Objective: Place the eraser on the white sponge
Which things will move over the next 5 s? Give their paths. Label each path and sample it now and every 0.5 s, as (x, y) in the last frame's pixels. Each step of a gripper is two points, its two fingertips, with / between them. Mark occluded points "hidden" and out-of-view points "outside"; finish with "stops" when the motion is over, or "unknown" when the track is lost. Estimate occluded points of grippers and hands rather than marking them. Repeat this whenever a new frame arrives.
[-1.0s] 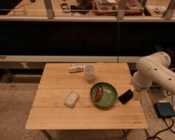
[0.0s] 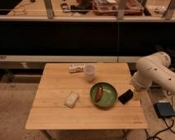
black eraser: (126, 97) (126, 97) (126, 97) (126, 97) (126, 97) (126, 97) (126, 94) (126, 92) stops
robot's right gripper: (135, 99)/(131, 83) (135, 99)/(130, 83) (135, 99)/(130, 83) (134, 100)/(129, 85) (129, 103)/(125, 88) (130, 107)/(126, 93) (129, 103)/(125, 90) (132, 100)/(126, 87) (130, 98)/(125, 86) (128, 98)/(123, 85) (125, 94)/(123, 90)

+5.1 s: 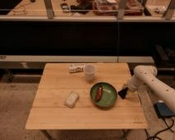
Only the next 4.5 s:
black eraser: (124, 92) (124, 90) (119, 81) (112, 76) (110, 77) (96, 85) (82, 93) (74, 97) (69, 100) (68, 99)
robot's right gripper: (125, 94)/(124, 90) (125, 89)/(125, 88) (120, 80)/(120, 79) (113, 75)/(113, 74) (110, 76)/(110, 75) (105, 77)/(105, 77) (82, 89)/(81, 88) (70, 97)/(70, 96) (70, 100)/(64, 96) (75, 100)/(61, 90)

